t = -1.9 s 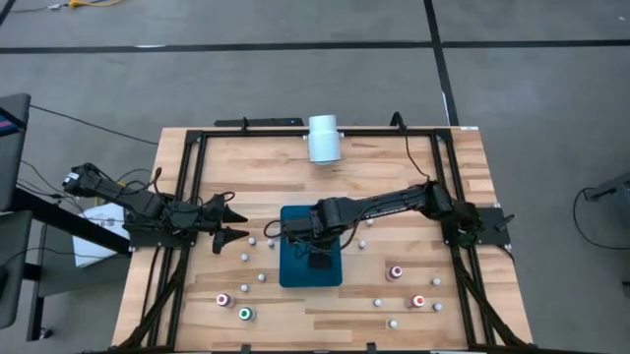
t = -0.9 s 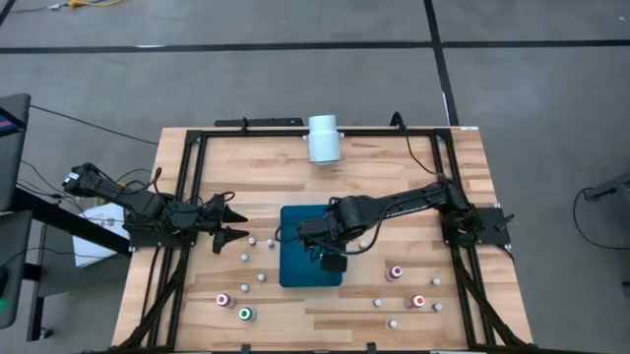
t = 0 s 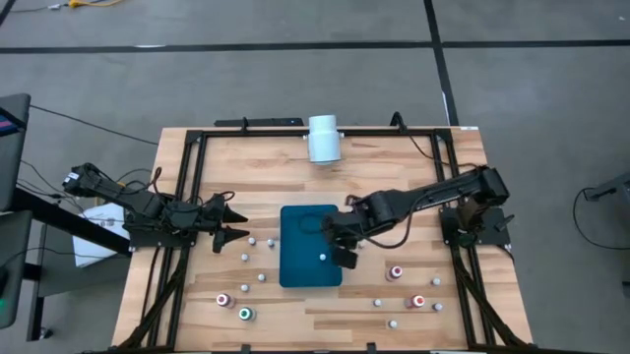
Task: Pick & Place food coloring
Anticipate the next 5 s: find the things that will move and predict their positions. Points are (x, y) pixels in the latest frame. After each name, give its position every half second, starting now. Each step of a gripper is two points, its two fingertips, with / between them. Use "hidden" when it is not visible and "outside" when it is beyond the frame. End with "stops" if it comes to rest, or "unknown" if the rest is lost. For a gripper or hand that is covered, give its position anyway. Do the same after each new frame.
robot's right gripper: (339, 239)/(340, 234) (330, 248)/(331, 244) (327, 245)/(328, 240) (326, 240)/(328, 236) (323, 241)/(324, 237) (326, 246)/(328, 242) (326, 247)/(328, 243) (327, 249)/(329, 245) (328, 252)/(329, 247) stops

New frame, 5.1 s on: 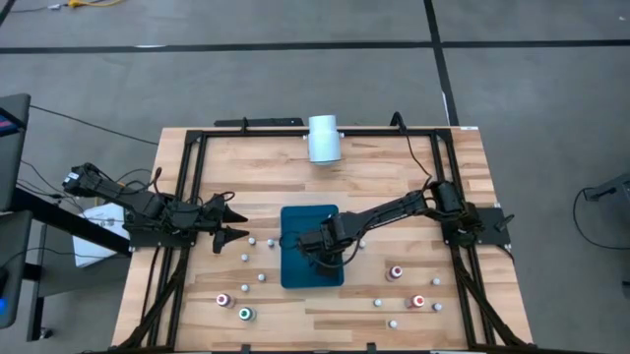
robot's left gripper: (248, 221)/(249, 233) (248, 221)/(249, 233) (248, 221)/(249, 233) (248, 221)/(249, 233) (248, 221)/(249, 234) (248, 221)/(249, 234) (248, 221)/(249, 233) (249, 220)/(250, 232) (249, 220)/(250, 232) (252, 221)/(249, 235) (239, 219)/(231, 236)
robot's right gripper: (330, 255)/(332, 244) (328, 253)/(330, 243) (324, 250)/(326, 241) (329, 236)/(332, 227) (338, 221)/(342, 213) (363, 205)/(366, 199) (387, 202)/(391, 196) (402, 204)/(405, 199) (407, 207)/(409, 202) (398, 216)/(400, 212) (395, 217)/(397, 213)

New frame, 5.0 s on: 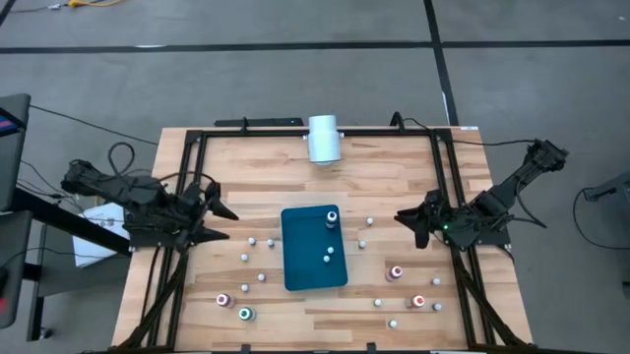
robot's left gripper: (240, 219)/(231, 236) (237, 229)/(231, 247) (230, 259)/(228, 275) (217, 286)/(221, 301) (207, 294)/(215, 308) (209, 288)/(216, 303) (210, 287)/(218, 302) (211, 293)/(221, 307) (210, 297)/(220, 311) (212, 288)/(222, 302) (214, 285)/(223, 300)

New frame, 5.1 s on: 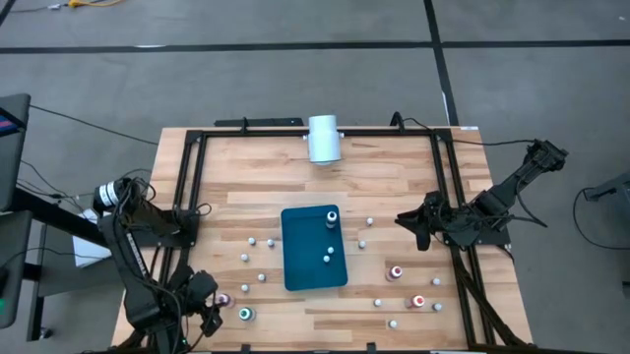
pink food coloring bottle: (225, 301) (225, 301) (225, 301) (224, 300) (224, 299) (222, 298) (221, 294) (219, 280) (238, 265) (245, 260) (244, 263)
robot's left gripper: (215, 285)/(225, 299) (219, 284)/(228, 298) (219, 283)/(228, 297) (219, 284)/(228, 297) (222, 287)/(227, 294) (223, 287)/(227, 293) (222, 281)/(227, 287) (223, 268)/(228, 274) (237, 249)/(241, 256) (235, 253)/(238, 261) (235, 255)/(238, 263)

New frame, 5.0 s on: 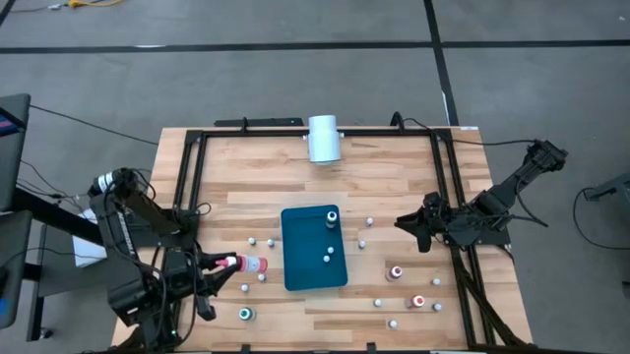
pink food coloring bottle: (244, 263) (250, 292) (274, 302) (298, 292) (296, 287) (294, 283) (291, 278) (289, 275) (300, 277) (308, 269) (308, 254)
robot's left gripper: (235, 255)/(238, 263) (247, 281)/(250, 290) (275, 291)/(276, 300) (299, 282)/(300, 291) (304, 275)/(303, 283) (293, 269)/(290, 277) (287, 264)/(282, 272) (284, 262)/(278, 269) (300, 266)/(297, 272) (316, 264)/(316, 271) (305, 243)/(309, 249)

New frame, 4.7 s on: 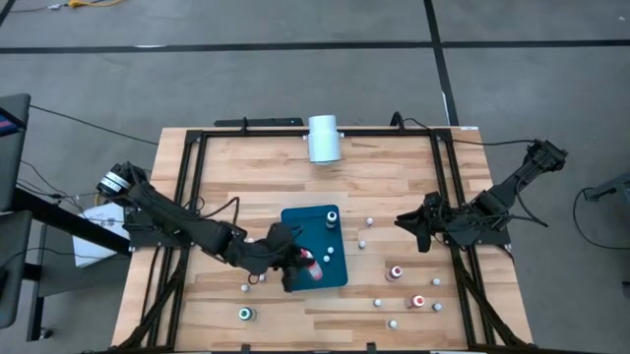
pink food coloring bottle: (311, 265) (306, 247) (300, 229) (300, 225) (301, 225) (302, 225) hidden hidden hidden hidden hidden
robot's left gripper: (312, 252)/(315, 259) (302, 238)/(306, 243) (298, 218)/(303, 224) (299, 204)/(304, 210) (300, 208)/(305, 213) (301, 212)/(306, 216) (299, 213)/(304, 218) (295, 215)/(300, 219) (295, 216)/(301, 220) stops

